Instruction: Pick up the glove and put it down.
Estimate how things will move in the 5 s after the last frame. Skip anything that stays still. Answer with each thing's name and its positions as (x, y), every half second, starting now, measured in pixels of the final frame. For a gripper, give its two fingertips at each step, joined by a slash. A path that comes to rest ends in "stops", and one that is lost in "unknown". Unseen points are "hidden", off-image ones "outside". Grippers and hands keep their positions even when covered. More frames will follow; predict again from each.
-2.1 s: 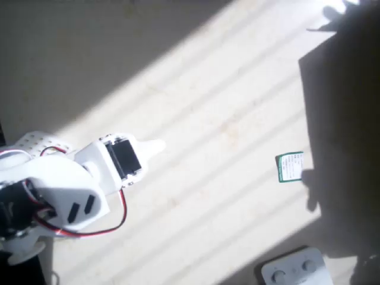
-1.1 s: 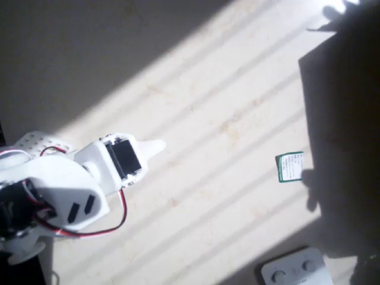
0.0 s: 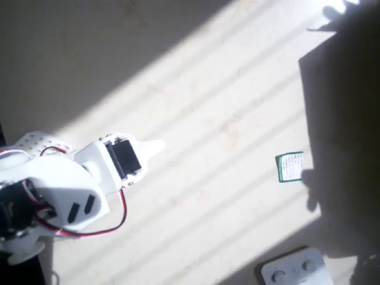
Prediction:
gripper: (160, 146)/(161, 146) (167, 147)/(167, 147) (215, 123)/(215, 123) outside outside outside outside outside outside outside (329, 59)/(334, 57)

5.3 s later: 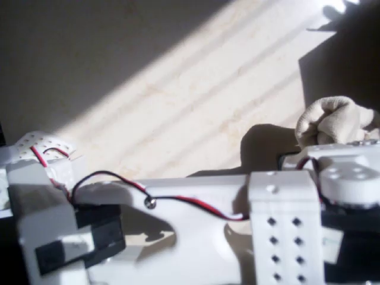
white knit work glove: (340, 138) (320, 172) (310, 193) (313, 193) stops
gripper: (321, 159)/(326, 158) (304, 209)/(308, 210) (291, 200)/(295, 201) (291, 200)/(297, 200) (291, 201)/(329, 201) (310, 160)/(361, 150) (289, 85)/(331, 66) (280, 87)/(316, 70) (289, 84)/(289, 83) (308, 80)/(308, 80) (374, 65)/(374, 65)

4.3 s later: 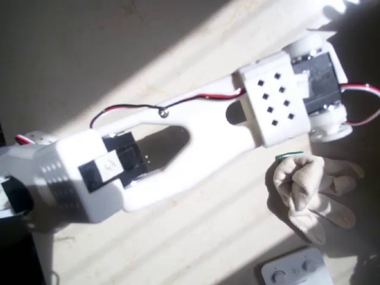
gripper: (290, 84)/(290, 84) (345, 69)/(346, 69) (293, 122)/(294, 122) (248, 136)/(248, 136) (195, 144)/(195, 144) (185, 145)/(185, 145) (185, 144)/(185, 144) (179, 144)/(179, 144) stops

